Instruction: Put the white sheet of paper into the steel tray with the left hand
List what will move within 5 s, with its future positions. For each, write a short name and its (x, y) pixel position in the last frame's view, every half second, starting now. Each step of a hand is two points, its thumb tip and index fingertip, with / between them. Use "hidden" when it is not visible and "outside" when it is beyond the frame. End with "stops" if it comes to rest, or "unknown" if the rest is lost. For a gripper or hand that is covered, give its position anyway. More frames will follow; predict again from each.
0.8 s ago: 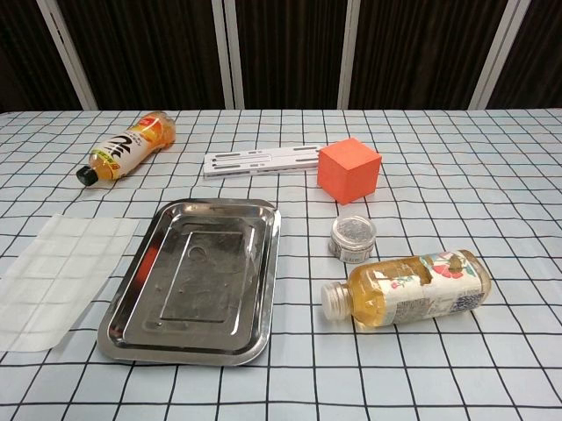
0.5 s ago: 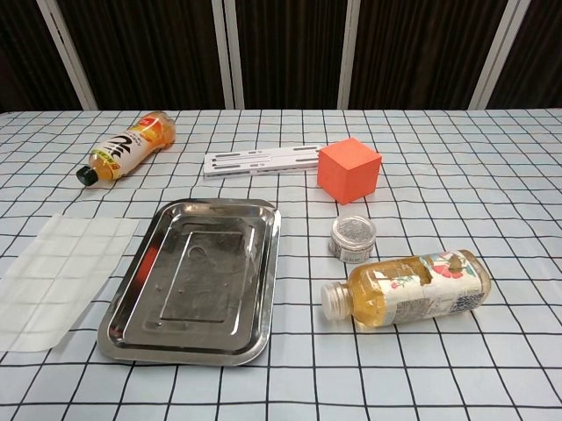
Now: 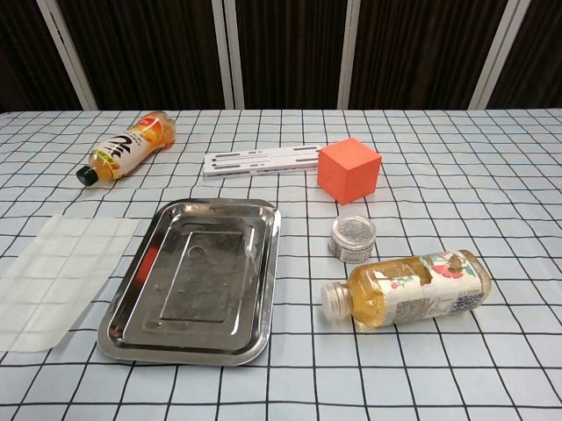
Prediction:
white sheet of paper: (54, 279) (54, 279) (55, 278) (58, 275) (61, 267) (61, 212) (143, 179) (211, 202) (223, 262) (207, 269) (204, 276)
left robot hand: outside (0, 320)/(0, 298) (0, 315)/(0, 300) (0, 312)/(0, 305) (0, 298)/(0, 293) (0, 204)/(0, 197) (83, 157)/(80, 150) (150, 190)/(146, 183) (157, 276)/(157, 268) (140, 292)/(154, 273) (110, 315)/(168, 238)

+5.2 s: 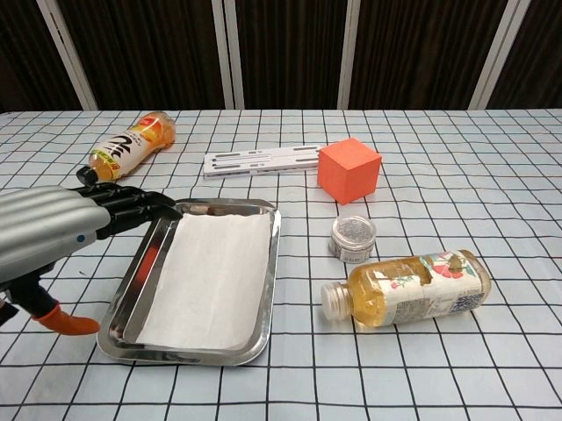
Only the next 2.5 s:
left robot hand: (99, 327)/(180, 216) (112, 303)/(184, 256) (133, 344)/(206, 306) (131, 346)/(203, 309) (123, 349)/(196, 312) (136, 332)/(209, 285)

